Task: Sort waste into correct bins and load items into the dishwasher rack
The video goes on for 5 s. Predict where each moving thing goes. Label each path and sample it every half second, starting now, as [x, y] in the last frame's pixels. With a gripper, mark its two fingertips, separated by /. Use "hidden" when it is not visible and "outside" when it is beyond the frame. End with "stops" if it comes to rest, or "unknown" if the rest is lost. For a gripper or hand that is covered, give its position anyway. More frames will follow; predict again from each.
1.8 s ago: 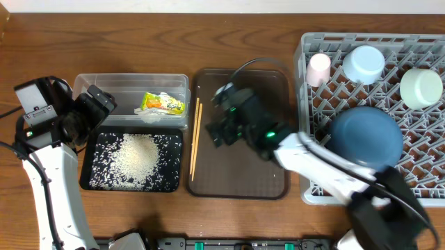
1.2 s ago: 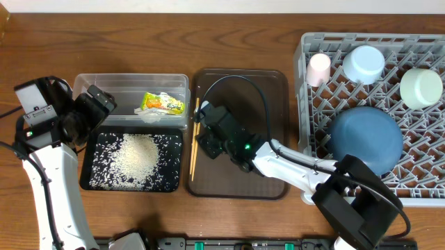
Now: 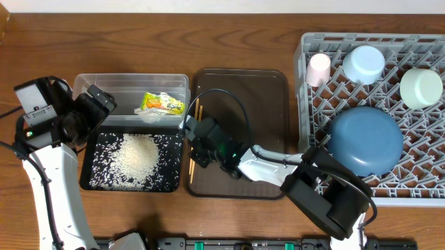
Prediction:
wooden chopstick: [196, 144] [207, 142] [219, 140] [223, 139] [223, 139] [223, 139] [225, 139] [225, 139] [233, 131] [284, 105] [317, 108]
wooden chopstick: [194, 136] [204, 135] [214, 133] [218, 133] [218, 133] [218, 133] [217, 135] [216, 145] [217, 153] stops
robot's right gripper: [189, 142]/[189, 142] [205, 138]/[205, 138] [211, 109]/[214, 106] [216, 135]/[224, 124] [216, 140]/[222, 133] [223, 134]/[228, 127] [223, 138]/[229, 131] [226, 138]/[227, 137] [228, 131]/[228, 131] [288, 89]/[288, 89] [318, 111]/[318, 111]

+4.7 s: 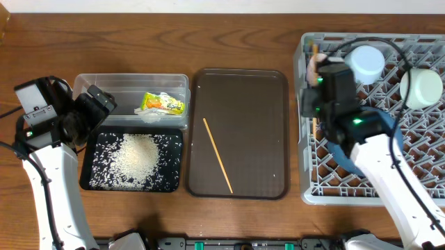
wooden chopstick: [314, 91] [318, 113] [317, 113] [312, 111] [312, 111] [312, 111] [312, 111] [312, 111] [312, 111] [312, 111] hidden
wooden chopstick: [218, 156] [218, 156] [218, 156] [218, 156] [218, 156] [218, 156] [220, 153] [227, 147] [286, 104] [320, 120] hidden
robot's right gripper: [316, 95]/[316, 95] [318, 112]/[318, 112] [317, 108]/[319, 108] [307, 98]/[314, 98] [241, 104]/[249, 101] [203, 148]/[211, 142] [212, 148]/[215, 146] [221, 137]/[221, 137] [288, 97]/[288, 97] [324, 105]/[324, 105] [317, 108]/[319, 108]

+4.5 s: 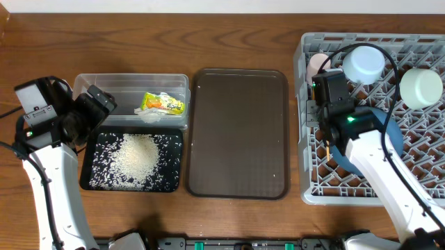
wooden chopstick: [320, 120] hidden hidden hidden hidden hidden [311, 112] stops
robot's right gripper: [324, 105]/[324, 105] [317, 108]/[319, 108] [308, 104]/[314, 104] [283, 88]/[309, 86] [280, 98]/[314, 95] [283, 95]/[316, 91] [310, 92]/[354, 82] [323, 136]/[366, 128] [323, 138]/[362, 136] [336, 140]/[375, 144] [340, 139]/[379, 145]

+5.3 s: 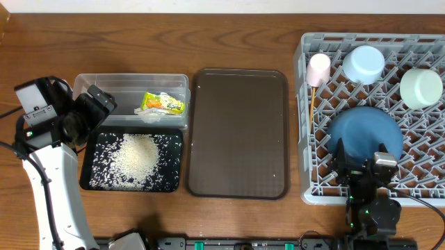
robot's left gripper: [90, 121]/[112, 97] [90, 122]/[112, 97] [120, 131]/[147, 113] [130, 135]/[158, 124] [131, 148]/[158, 139] [127, 149]/[157, 142] [121, 143]/[155, 140] stops

